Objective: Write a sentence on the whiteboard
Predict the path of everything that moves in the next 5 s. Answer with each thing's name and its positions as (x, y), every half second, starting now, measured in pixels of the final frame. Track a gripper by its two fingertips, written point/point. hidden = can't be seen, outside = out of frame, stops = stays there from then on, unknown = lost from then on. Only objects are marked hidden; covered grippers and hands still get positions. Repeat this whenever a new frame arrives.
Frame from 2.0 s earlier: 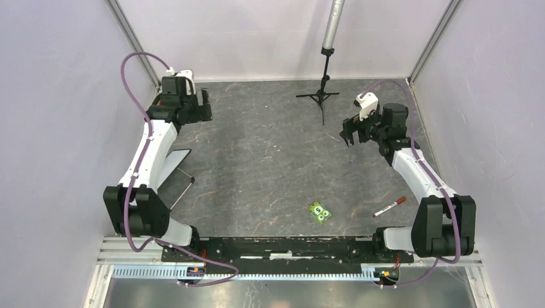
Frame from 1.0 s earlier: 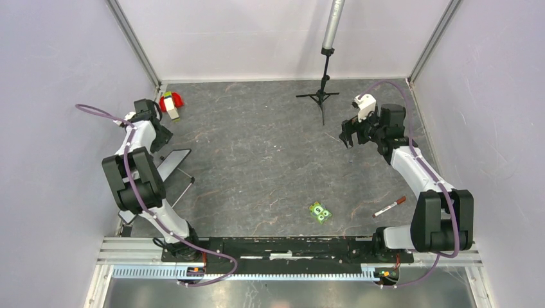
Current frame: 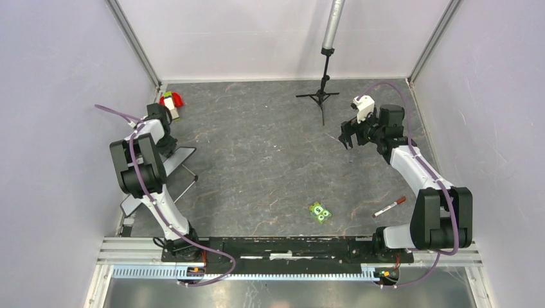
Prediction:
small whiteboard: (158, 180) (187, 160) (217, 153) (237, 152) (252, 165) (267, 179) (276, 180) stops
robot's left gripper: (168, 155)/(170, 154) (200, 142)/(201, 142) (247, 143)/(248, 143) (275, 172)/(276, 174) (277, 202)/(277, 204) (275, 224)/(274, 226) (276, 225)/(274, 226) (287, 214)/(274, 225) (302, 178)/(297, 203) (281, 138)/(294, 156) (278, 133)/(291, 148)
robot's right gripper: (340, 137)/(359, 126) (340, 137)/(359, 125) (341, 137)/(359, 125) (347, 136)/(366, 126) (348, 134)/(368, 124) (348, 134)/(368, 124) (348, 134)/(368, 124) (349, 134)/(368, 124) (356, 138)/(376, 124) (376, 180)/(381, 156) (383, 209)/(377, 186)

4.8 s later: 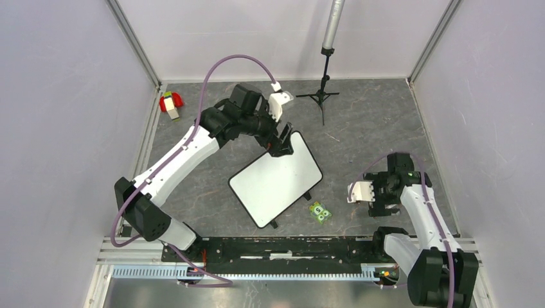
white marker pen: hidden hidden (380, 195) (356, 148) (335, 116) (328, 110) (327, 114) (310, 140) hidden hidden hidden
red marker cap: hidden hidden (392, 191) (366, 154) (331, 132) (319, 127) (318, 131) (295, 149) hidden hidden hidden
robot's left gripper: (279, 135)/(293, 151) (278, 135)/(292, 147) (276, 133)/(289, 143) (270, 122)/(284, 131) (283, 117)/(292, 124) (317, 133)/(322, 138) (318, 137)/(318, 137) (291, 153)/(291, 153) (286, 158)/(286, 158) (288, 158)/(288, 158) (294, 160)/(294, 160)
robot's right gripper: (384, 209)/(380, 184) (379, 212)/(373, 194) (370, 196)/(369, 195) (347, 141)/(347, 141) (338, 99)/(338, 99) (334, 96)/(334, 96) (330, 104)/(332, 103) (323, 137)/(328, 127) (315, 157)/(319, 152) (310, 160)/(313, 158) (308, 158)/(310, 157)

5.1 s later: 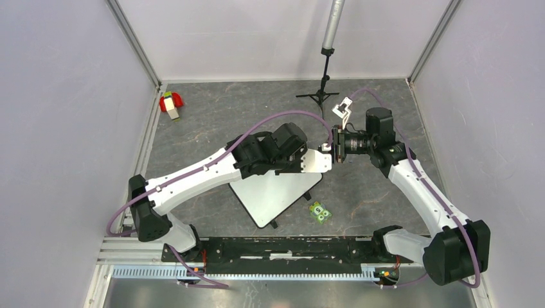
white marker pen: hidden hidden hidden hidden hidden hidden hidden hidden (332, 141) (323, 152) (320, 155)
red marker cap: hidden hidden hidden hidden hidden hidden hidden hidden (222, 134) (225, 157) (227, 164)
robot's left gripper: (294, 160)/(294, 160) (293, 158)/(293, 158) (290, 156)/(290, 156) (293, 156)/(293, 156) (293, 157)/(293, 157) (293, 157)/(293, 157) (295, 157)/(295, 157) (280, 156)/(280, 156) (223, 134)/(223, 134) (223, 163)/(223, 163) (225, 169)/(226, 169)
robot's right gripper: (308, 159)/(310, 157) (308, 160)/(310, 158) (308, 161)/(310, 158) (308, 159)/(310, 157) (308, 158)/(309, 157) (308, 156)/(309, 154) (312, 155)/(312, 154) (330, 135)/(331, 134) (332, 140)/(333, 139) (320, 153)/(321, 152) (320, 155)/(320, 153)

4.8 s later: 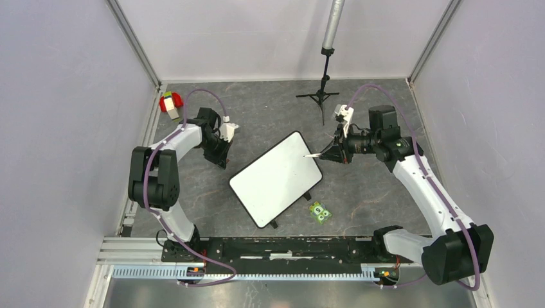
small whiteboard: (276, 180) (276, 180) (276, 180) (279, 181) (287, 184) (295, 187) (295, 187) (296, 187) (298, 184) (294, 184) (292, 184)
white marker pen: (320, 155) (320, 154) (320, 154) (321, 157) (321, 160) (316, 162) (296, 171) (284, 178) stops
green owl eraser: (319, 212) (319, 212) (319, 212) (320, 212) (323, 218) (327, 225) stops
robot's left gripper: (225, 167)/(225, 167) (224, 169)/(229, 171) (236, 167)/(242, 170) (258, 179)/(263, 181) (279, 183)/(281, 185) (275, 165)/(280, 168) (240, 161)/(246, 165) (251, 176)/(253, 178) (261, 171)/(261, 171) (257, 172)/(257, 172) (255, 168)/(255, 168)
robot's right gripper: (320, 155)/(320, 154) (320, 155)/(320, 153) (320, 154)/(320, 153) (321, 157)/(321, 156) (322, 160)/(322, 159) (318, 161)/(319, 160) (296, 170)/(296, 168) (284, 177)/(284, 175) stops

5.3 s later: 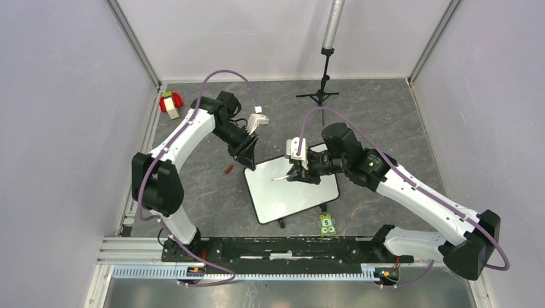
white marker pen: (286, 177) (277, 175) (269, 183) (267, 183) (265, 183) hidden hidden hidden hidden hidden (267, 173)
robot's right gripper: (287, 177)/(287, 175) (277, 176)/(277, 174) (268, 183)/(268, 181) (264, 181)/(264, 179) (263, 184)/(263, 182) (263, 184)/(263, 182) (262, 176)/(262, 174) (262, 173)/(262, 171) (267, 179)/(267, 177) (268, 179)/(268, 177) (268, 169)/(269, 167)

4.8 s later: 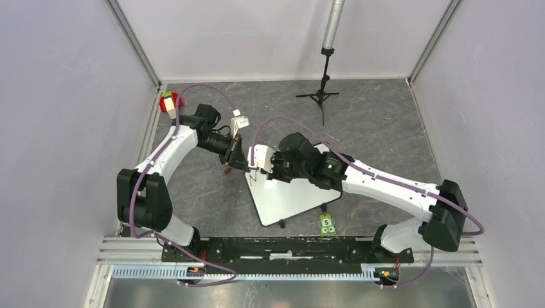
robot's right gripper: (268, 170)/(268, 168) (268, 172)/(269, 170) (272, 183)/(272, 181) (274, 173)/(274, 171) (274, 174)/(275, 173) (274, 176)/(274, 174) (272, 176)/(273, 174) (275, 180)/(275, 178) (276, 177)/(276, 175) (274, 174)/(274, 172) (274, 173)/(274, 171)

